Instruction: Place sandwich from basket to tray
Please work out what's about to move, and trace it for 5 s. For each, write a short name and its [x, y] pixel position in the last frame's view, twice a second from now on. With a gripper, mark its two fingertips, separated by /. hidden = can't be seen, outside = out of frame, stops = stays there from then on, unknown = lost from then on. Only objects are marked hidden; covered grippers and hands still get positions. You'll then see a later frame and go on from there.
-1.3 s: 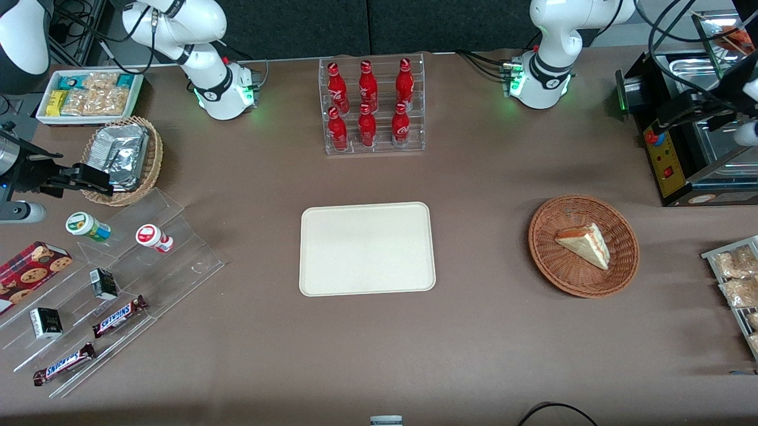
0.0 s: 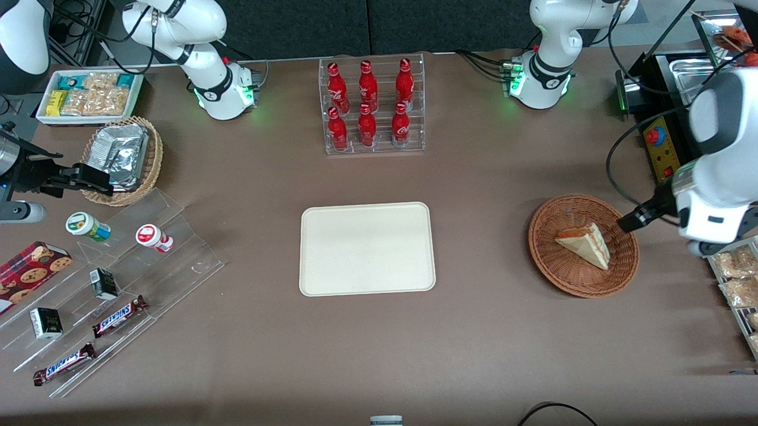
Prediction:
triangular sandwich: [586, 245] [586, 245] [586, 245] [586, 245] [586, 245] [586, 246] [585, 246] [565, 236] [541, 224] [478, 228] [422, 236]
gripper: [621, 224]/[653, 201] [601, 245]/[618, 216] [594, 242]/[606, 214] [593, 243]/[603, 216] [588, 248]/[598, 221] [583, 248]/[588, 230] [583, 243]/[585, 238] [597, 224]/[601, 218] [542, 207]/[548, 202] [467, 202]/[473, 200] [412, 214]/[418, 213]

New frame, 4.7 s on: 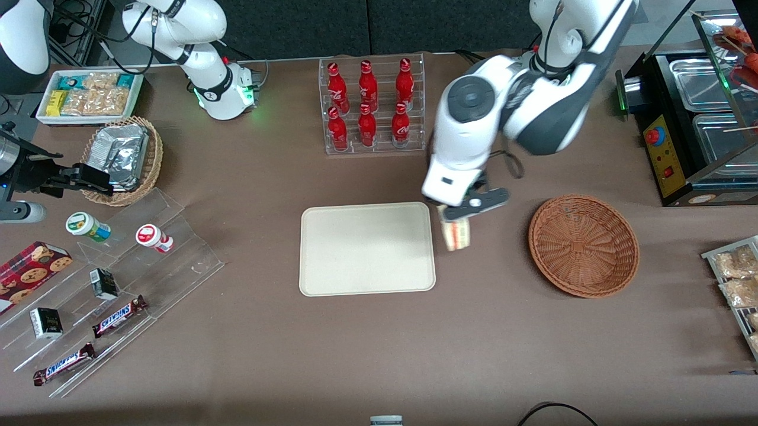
triangular sandwich: [455, 230] [406, 239] [393, 242] stops
gripper: [448, 205]/[454, 203] [403, 218]/[408, 217] [391, 226]/[396, 225] [389, 230]/[394, 229] [386, 233]/[391, 232] [380, 234]/[394, 232] [378, 235]/[412, 227] [421, 219]/[459, 203] [490, 215]/[528, 192] [561, 205]/[605, 184] [663, 161]/[713, 150]

